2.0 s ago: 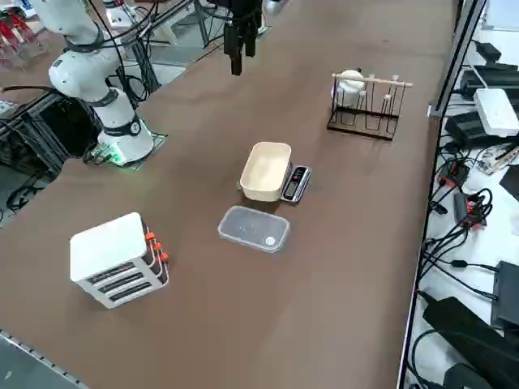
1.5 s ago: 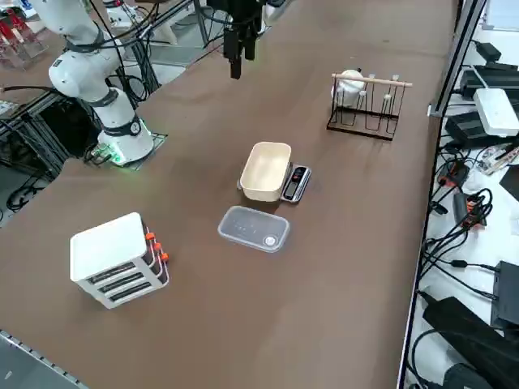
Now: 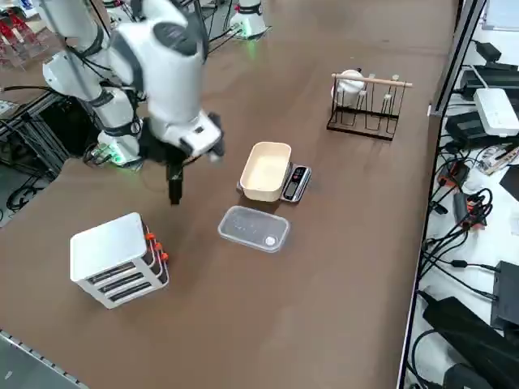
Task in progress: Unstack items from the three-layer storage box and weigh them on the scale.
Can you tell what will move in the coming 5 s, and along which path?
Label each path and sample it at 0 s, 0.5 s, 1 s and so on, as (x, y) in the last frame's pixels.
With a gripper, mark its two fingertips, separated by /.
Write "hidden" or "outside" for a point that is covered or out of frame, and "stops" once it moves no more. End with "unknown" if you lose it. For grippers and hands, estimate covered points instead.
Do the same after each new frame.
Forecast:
translucent top drawer with orange handle: (122, 245) (122, 245) (122, 245) (122, 245) (122, 245) (126, 243) (140, 238) (153, 233) (165, 229) (168, 228) (170, 228)
gripper: (174, 203)/(173, 175) (164, 233)/(161, 213) (159, 242)/(156, 224) (153, 245)/(150, 227) (152, 243)/(150, 230) (152, 240)/(151, 236) (153, 240)/(152, 236) (170, 233)/(169, 230) (201, 221)/(200, 218) (204, 226)/(200, 216) (207, 205)/(203, 176)

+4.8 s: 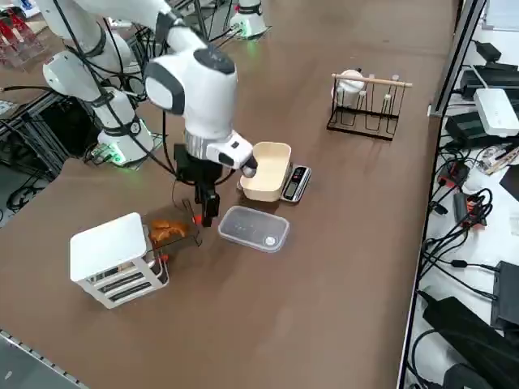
brown toy chicken wing: (168, 231) (168, 231) (168, 231) (168, 232) (169, 233) (178, 218) (186, 203) (200, 190) (228, 180) (255, 171) (259, 176)
gripper: (206, 225)/(199, 204) (188, 203)/(190, 173) (172, 227)/(177, 201) (178, 239)/(183, 214) (172, 240)/(178, 217) (172, 237)/(175, 225) (170, 223)/(175, 211) (209, 190)/(214, 178) (254, 164)/(260, 156) (256, 173)/(265, 161) (253, 174)/(268, 153)

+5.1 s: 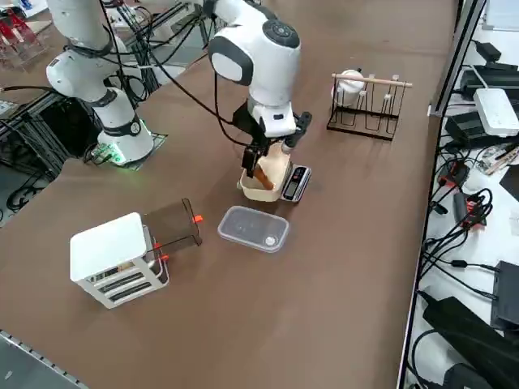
translucent top drawer with orange handle: (170, 228) (170, 228) (170, 228) (160, 231) (141, 238) (122, 245) stops
gripper: (250, 175)/(265, 154) (217, 192)/(220, 178) (202, 202)/(202, 202) (188, 212)/(188, 212) (162, 225)/(162, 225) (151, 230)/(151, 230) (168, 230)/(168, 217) (176, 242)/(173, 227) (163, 257)/(160, 242) (159, 257)/(157, 243) (159, 254)/(158, 246)

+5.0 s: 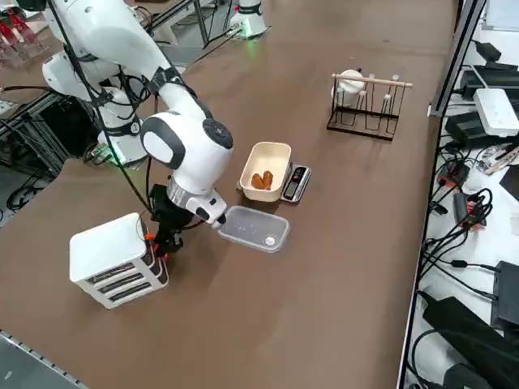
translucent middle drawer with orange handle: (130, 257) (138, 254) (146, 250) (154, 247) (161, 244) (169, 241) stops
gripper: (159, 254)/(158, 246) (159, 251)/(158, 248) (165, 248)/(165, 245) (191, 238)/(190, 234) (201, 234)/(200, 229) (202, 232)/(197, 208) (178, 232)/(178, 212) (161, 245)/(163, 223) (166, 247)/(170, 227) (166, 252)/(169, 231) (164, 256)/(168, 236)

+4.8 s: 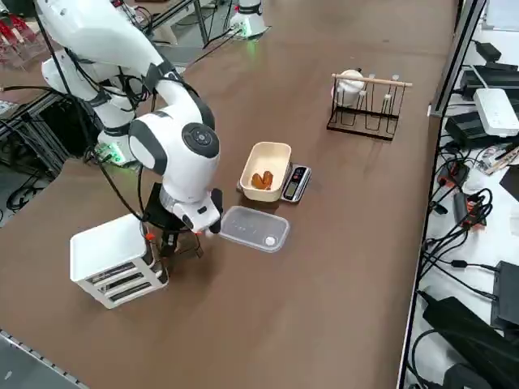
translucent middle drawer with orange handle: (173, 240) (173, 240) (173, 240) (173, 240) (173, 240) (173, 240) (173, 240) (173, 240) (173, 240) (168, 242) (150, 249)
beige toy food piece: (170, 245) (169, 244) (169, 244) (190, 221) (224, 188) (249, 171) (255, 179) (259, 186) stops
gripper: (164, 254)/(167, 234) (164, 256)/(168, 237) (164, 251)/(168, 237) (183, 232)/(188, 218) (224, 192)/(229, 179) (250, 168)/(259, 154) (245, 175)/(260, 152) (214, 194)/(217, 183) (207, 212)/(207, 211) (199, 221)/(199, 221) (178, 232)/(178, 232)

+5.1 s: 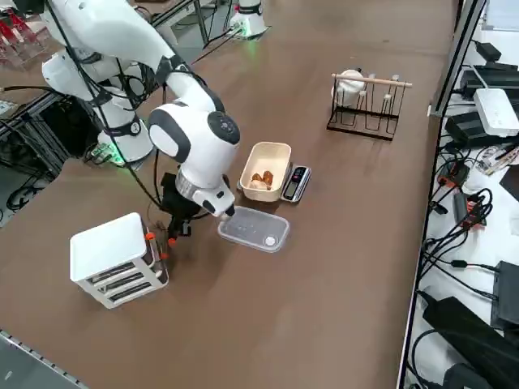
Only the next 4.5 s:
translucent middle drawer with orange handle: (145, 251) (140, 253) (134, 255) (130, 257) stops
gripper: (172, 234)/(172, 234) (156, 240)/(156, 239) (159, 239)/(159, 238) (178, 238)/(177, 231) (171, 257)/(170, 245) (170, 260)/(169, 246) (167, 264)/(166, 251) (166, 265)/(166, 254) (166, 261)/(166, 258) (170, 258)/(170, 255)

